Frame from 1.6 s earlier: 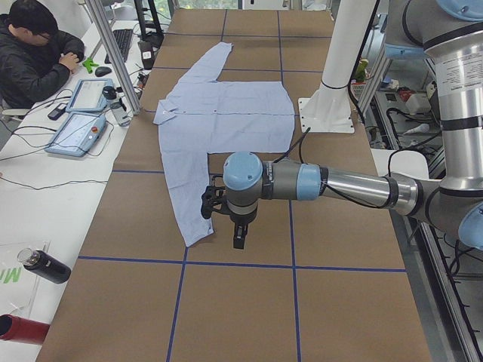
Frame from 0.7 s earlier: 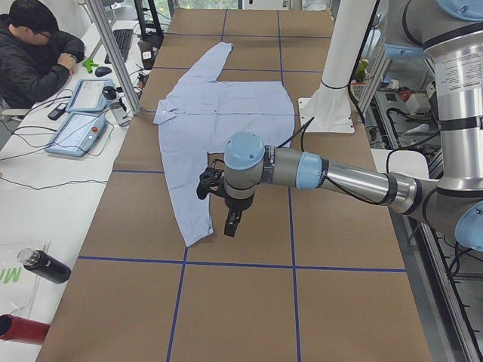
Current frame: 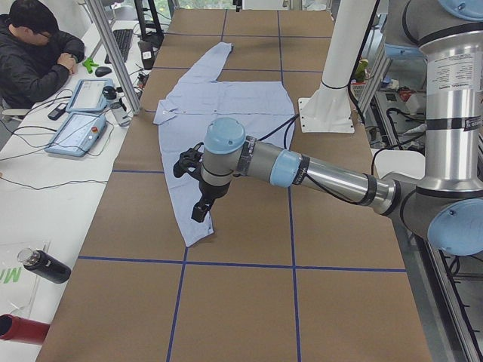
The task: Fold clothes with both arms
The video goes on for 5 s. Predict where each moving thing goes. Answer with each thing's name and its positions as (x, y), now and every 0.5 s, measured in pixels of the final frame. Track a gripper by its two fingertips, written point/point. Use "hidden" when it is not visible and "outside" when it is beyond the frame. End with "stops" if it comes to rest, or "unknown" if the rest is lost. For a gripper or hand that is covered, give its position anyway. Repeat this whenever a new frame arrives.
robot's right gripper: (238, 12)/(235, 6) (232, 29)/(227, 23) (232, 40)/(226, 33) (233, 42)/(226, 36) (235, 45)/(227, 39) (234, 46)/(228, 41) (233, 46)/(229, 42) (232, 46)/(230, 43) (231, 44)/(231, 44) (222, 39)/(222, 39) (210, 46)/(210, 46)

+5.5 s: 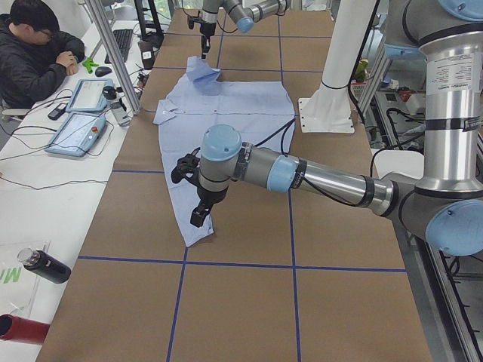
robot's left gripper: (199, 224)/(215, 201) (199, 224)/(215, 202) (200, 225)/(215, 203) (200, 226)/(215, 203) (198, 224)/(214, 202) (186, 223)/(201, 200) (181, 229)/(196, 207) (189, 230)/(201, 209) (192, 233)/(200, 212) (198, 236)/(205, 215) (200, 237)/(207, 217)
robot's right gripper: (204, 59)/(204, 59) (196, 62)/(196, 62) (201, 81)/(201, 81) (202, 101)/(202, 100) (198, 111)/(198, 98) (199, 103)/(201, 92) (208, 68)/(209, 58) (220, 31)/(217, 22) (232, 11)/(227, 4) (235, 7)/(230, 1) (235, 7)/(230, 0)

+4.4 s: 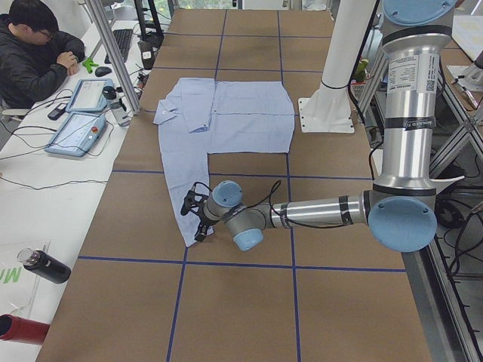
light blue long-sleeved shirt: (215, 131) (215, 131) (215, 131) (216, 130) (216, 130) (219, 126) (221, 123) (223, 120) stops
robot's left gripper: (197, 236)/(205, 215) (200, 236)/(207, 216) (203, 237)/(209, 221) (207, 230)/(207, 228) (208, 214)/(209, 213) (204, 170)/(205, 169) (202, 123)/(202, 121) (211, 99)/(211, 98) (207, 89)/(207, 88) (204, 84)/(204, 83) (209, 84)/(209, 83)

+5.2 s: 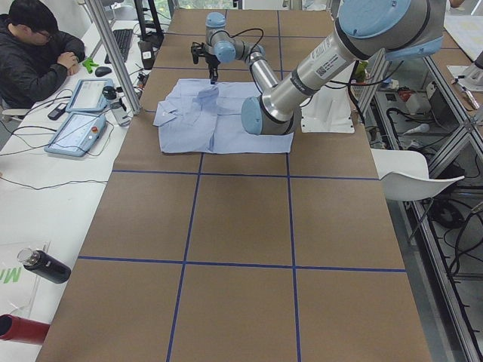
robot's left gripper: (212, 83)/(212, 81) (218, 78)/(216, 64) (221, 87)/(220, 73) (237, 103)/(239, 87) (249, 116)/(250, 100) (272, 139)/(272, 123) (281, 149)/(280, 133) (282, 154)/(281, 140) (286, 153)/(285, 142) stops
robot's right gripper: (235, 8)/(231, 1) (235, 8)/(231, 1) (234, 10)/(230, 4) (237, 33)/(235, 27) (256, 53)/(255, 47) (265, 61)/(264, 54) stops

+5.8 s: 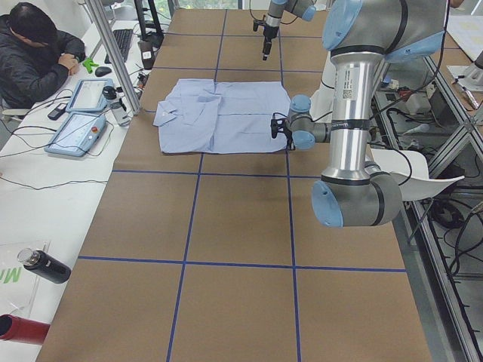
light blue long-sleeved shirt: (225, 118) (225, 117) (225, 116) (225, 116) (225, 116) (225, 115) (225, 115) (225, 115) (226, 114) (231, 112) (241, 108)
robot's left gripper: (288, 149)/(288, 146) (289, 147)/(289, 147) (289, 145)/(289, 144) (290, 140)/(290, 139) (290, 139)/(290, 138) (290, 137)/(290, 137) (290, 137)/(290, 136) (290, 137)/(290, 136) (291, 136)/(291, 135) (299, 121)/(299, 121) (312, 98)/(312, 97)
robot's right gripper: (265, 61)/(264, 54) (265, 61)/(264, 54) (268, 64)/(269, 58) (274, 72)/(277, 66) (277, 79)/(278, 75) (278, 81)/(279, 78) (278, 82)/(279, 80) (279, 83)/(280, 82) (279, 82)/(279, 82) (278, 66)/(278, 65) (290, 41)/(290, 41)

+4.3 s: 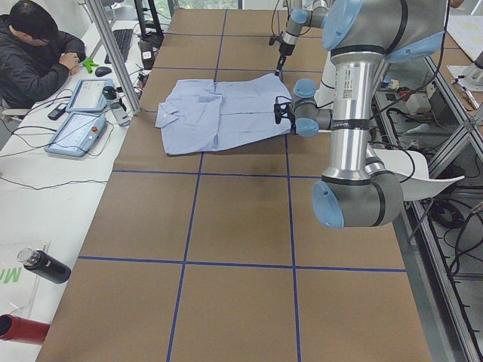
light blue long-sleeved shirt: (226, 113) (236, 110) (241, 110) (234, 115) (230, 117) (228, 117) stops
robot's left gripper: (292, 131)/(292, 131) (308, 106)/(308, 106) (302, 103)/(301, 103) (261, 109)/(261, 109) (238, 107)/(238, 106) (222, 120)/(222, 120) (212, 137)/(212, 137) (206, 141)/(206, 140) (201, 143)/(203, 135) (207, 150)/(212, 135) (236, 155)/(239, 138)
robot's right gripper: (277, 76)/(277, 76) (286, 52)/(286, 52) (280, 44)/(280, 44) (250, 54)/(250, 53) (233, 46)/(233, 46) (221, 56)/(221, 56) (211, 71)/(212, 71) (209, 74)/(209, 74) (206, 75)/(208, 70) (207, 72)/(211, 64) (211, 70)/(214, 62)

